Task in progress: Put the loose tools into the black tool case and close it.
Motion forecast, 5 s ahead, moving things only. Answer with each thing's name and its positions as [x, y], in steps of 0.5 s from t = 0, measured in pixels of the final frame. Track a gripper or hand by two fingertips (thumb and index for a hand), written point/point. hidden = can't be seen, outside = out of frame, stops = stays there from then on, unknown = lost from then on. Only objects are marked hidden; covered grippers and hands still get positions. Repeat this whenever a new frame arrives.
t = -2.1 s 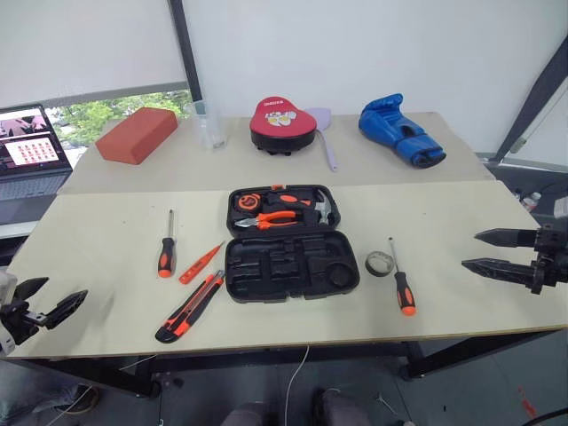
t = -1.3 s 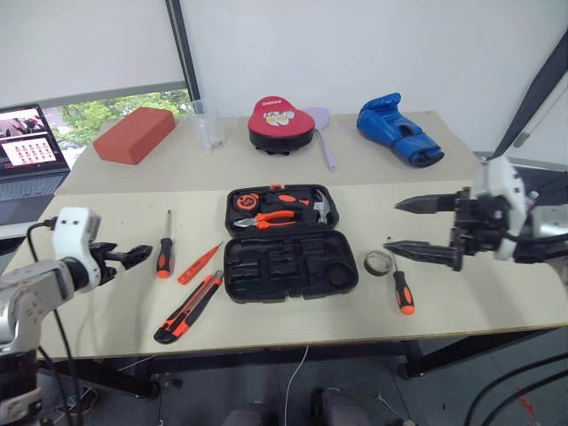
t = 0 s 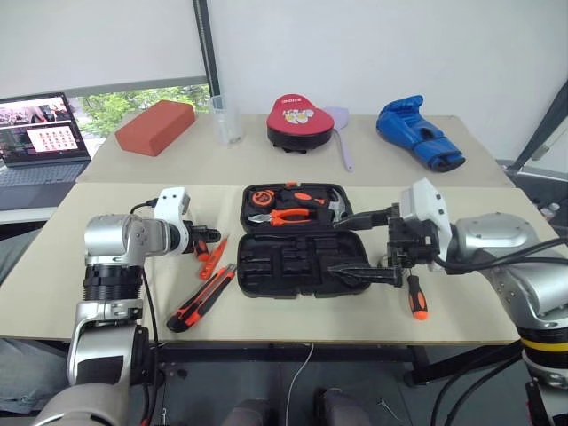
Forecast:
black and orange screwdriver: [198, 238] [193, 233] [269, 229] [289, 234] [292, 240] [289, 241] [289, 242] [283, 242] [279, 244] stops
black and orange screwdriver: [414, 288] [411, 286] [418, 288] [418, 288] [419, 288] [419, 288] [420, 290] [414, 286] [407, 269] [381, 215] [320, 247]
orange voltage tester pen: [213, 258] [209, 259] [215, 259] [214, 258] [216, 258] [216, 258] [218, 258] [212, 259] [208, 261] [201, 264] [204, 264]
orange and black utility knife: [201, 299] [198, 301] [204, 299] [203, 298] [205, 298] [205, 298] [207, 297] [201, 299] [198, 301] [191, 304] [192, 304]
roll of black tape: [391, 265] [388, 264] [394, 265] [394, 265] [395, 265] [395, 265] [397, 267] [391, 264] [386, 264] stops
left gripper: [206, 230]/[220, 235] [196, 225]/[199, 233] [264, 228]/[262, 234] [282, 232]/[278, 241] [284, 232]/[277, 246] [293, 228]/[289, 232] [290, 231]/[286, 237] [271, 206]/[270, 226] [269, 220]/[272, 259] [247, 225]/[249, 264] [238, 237]/[236, 274]
right gripper: [334, 225]/[328, 269] [335, 219]/[328, 261] [354, 241]/[343, 279] [363, 238]/[348, 276] [365, 237]/[349, 274] [365, 237]/[348, 273] [378, 246]/[358, 276] [426, 269]/[395, 280] [417, 275]/[394, 278] [389, 214]/[381, 224] [323, 237]/[321, 253]

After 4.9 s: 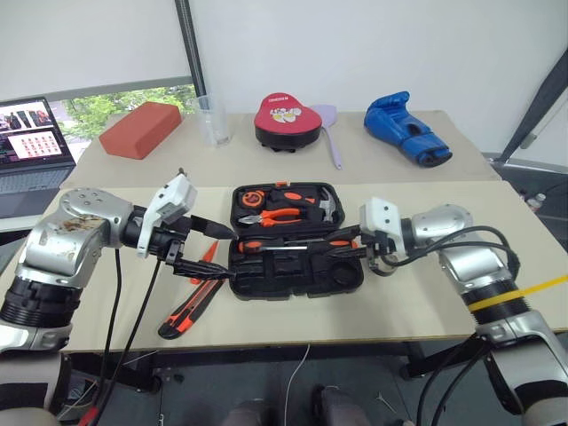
orange voltage tester pen: [204, 264] [203, 264] [201, 264] [200, 264] [199, 264] [205, 261] [211, 257] [226, 245] [251, 255] [265, 258] [264, 260]
left gripper: [238, 237]/[236, 274] [239, 235]/[238, 273] [239, 234]/[239, 272] [242, 232]/[242, 269] [182, 254]/[197, 284] [168, 247]/[195, 263] [190, 244]/[210, 255] [213, 237]/[220, 248] [242, 247]/[240, 258] [263, 252]/[259, 261] [266, 244]/[264, 269]
right gripper: [325, 238]/[323, 255] [316, 235]/[314, 248] [306, 231]/[305, 241] [303, 244]/[302, 250] [313, 228]/[310, 243] [312, 236]/[305, 273] [317, 243]/[308, 286] [324, 253]/[314, 295] [328, 257]/[319, 298] [333, 250]/[318, 289] [335, 250]/[318, 288]

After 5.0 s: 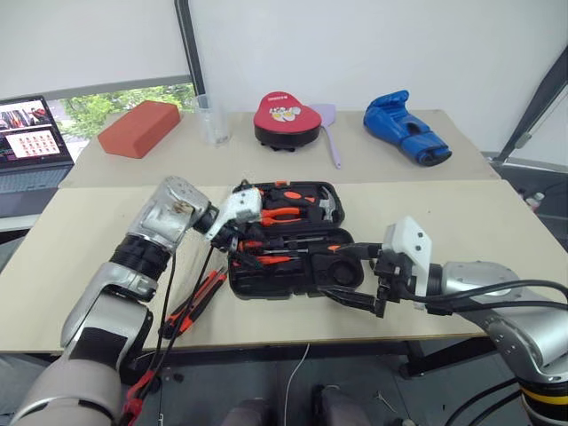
orange and black utility knife: [193, 304] [193, 304] [195, 304] [195, 304] [195, 304] [190, 305] [195, 302] [193, 304] [177, 264] [269, 267] [280, 278]
left gripper: [266, 244]/[264, 269] [270, 244]/[272, 250] [269, 254]/[271, 258] [270, 249]/[273, 254] [269, 251]/[272, 256] [250, 242]/[255, 257] [186, 268]/[206, 292] [195, 292]/[217, 314] [177, 256]/[188, 269] [264, 256]/[266, 280] [277, 266]/[280, 286]
right gripper: [335, 250]/[318, 288] [333, 252]/[317, 290] [332, 250]/[315, 286] [331, 249]/[314, 285] [332, 248]/[315, 283] [334, 248]/[316, 284] [319, 256]/[310, 295] [315, 260]/[307, 300] [323, 264]/[313, 304] [327, 264]/[315, 303] [338, 268]/[326, 304]

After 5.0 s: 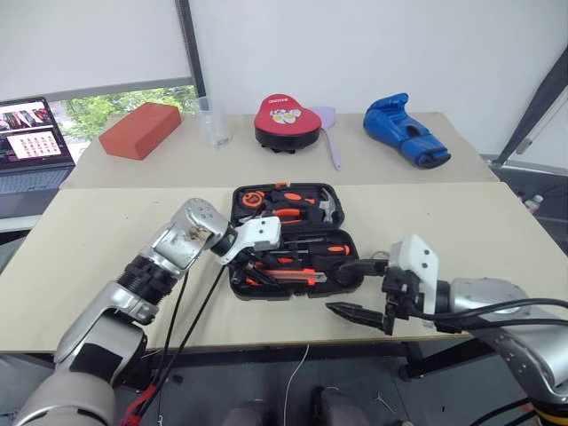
roll of black tape: [382, 263] [384, 263] [384, 263] [387, 264] [388, 264] [387, 264] [384, 263] [386, 261] [383, 259] [359, 260] [346, 269]
left gripper: [277, 266]/[280, 286] [283, 264]/[283, 293] [284, 266]/[285, 278] [287, 278]/[288, 285] [279, 268]/[279, 275] [278, 269]/[278, 275] [270, 257]/[269, 272] [260, 235]/[260, 266] [261, 237]/[262, 274] [262, 243]/[259, 284] [257, 245]/[255, 286]
right gripper: [338, 268]/[326, 304] [344, 268]/[329, 305] [343, 269]/[328, 306] [345, 271]/[330, 308] [347, 273]/[331, 309] [351, 274]/[335, 308] [375, 268]/[357, 298] [397, 256]/[376, 284] [376, 259]/[358, 283] [352, 263]/[340, 275] [344, 267]/[337, 275]

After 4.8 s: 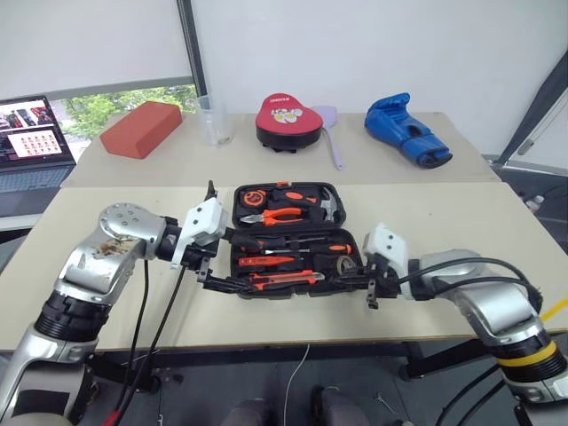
black tool case: [294, 242] [293, 242] [291, 242] [290, 253] [289, 269] [290, 280] [290, 275] [294, 248] [296, 232] [298, 245] [301, 256]
black and orange screwdriver: [275, 243] [275, 243] [273, 243] [270, 253] [269, 268] [268, 279] [268, 276] [271, 260] [274, 245] hidden hidden
black and orange screwdriver: [318, 248] [317, 248] [315, 248] [314, 261] [315, 278] [317, 289] [317, 286] [321, 267] [320, 251] hidden hidden
orange voltage tester pen: [268, 260] [267, 260] [266, 261] [262, 272] [259, 288] [259, 300] [258, 297] [264, 276] [267, 260] hidden hidden
orange and black utility knife: [280, 280] [279, 280] [277, 280] [274, 294] [273, 313] [273, 326] [274, 322] [279, 297] [280, 279] hidden hidden
roll of black tape: [347, 267] [344, 272] [343, 272] [342, 288] [344, 307] [346, 320] [347, 316] [351, 289] [347, 271] hidden hidden
left gripper: [263, 246]/[257, 288] [249, 244]/[251, 283] [231, 257]/[232, 268] [222, 269]/[222, 274] [213, 273]/[217, 285] [218, 250]/[236, 262] [237, 232]/[251, 236] [233, 210]/[235, 215] [230, 204]/[228, 210] [201, 212]/[207, 222] [225, 213]/[229, 221]
right gripper: [340, 272]/[330, 280] [350, 260]/[346, 266] [358, 246]/[357, 250] [357, 258]/[357, 262] [367, 261]/[362, 272] [364, 240]/[349, 254] [346, 225]/[337, 230] [347, 209]/[347, 215] [353, 203]/[355, 209] [370, 246]/[367, 261] [355, 288]/[351, 300]

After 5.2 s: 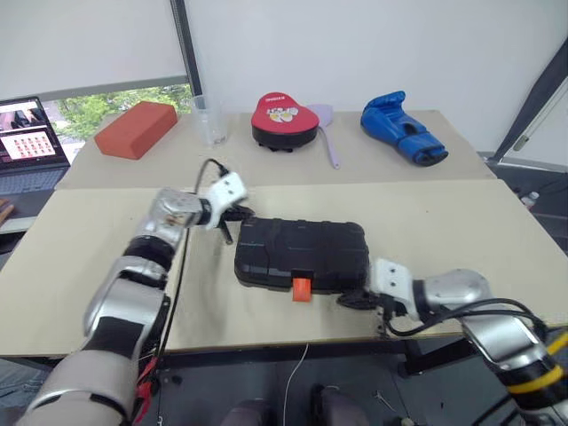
black tool case: [302, 256] [310, 254] [316, 254] [320, 254] [320, 257] [319, 258] [316, 259] [317, 259] [321, 261] stops
left gripper: [254, 211]/[253, 216] [268, 230]/[267, 234] [289, 240]/[288, 245] [305, 248]/[304, 253] [311, 255]/[308, 260] [312, 257]/[308, 263] [309, 258]/[306, 263] [310, 258]/[306, 264] stops
right gripper: [339, 296]/[336, 302] [341, 288]/[339, 293] [343, 287]/[340, 291] [345, 284]/[342, 289] [347, 286]/[345, 290] [355, 275]/[351, 283] [351, 279]/[333, 292] [350, 281]/[333, 291] [355, 283]/[341, 291] [367, 292]/[352, 300] [352, 290]/[344, 296]
human hand: [12, 206]/[7, 200] [14, 206]/[7, 200] [18, 205]/[10, 200] [20, 206]/[13, 200] [23, 208]/[15, 203] [23, 211]/[14, 205] [21, 214]/[12, 209] [20, 214]/[12, 209] [24, 210]/[16, 206] stops

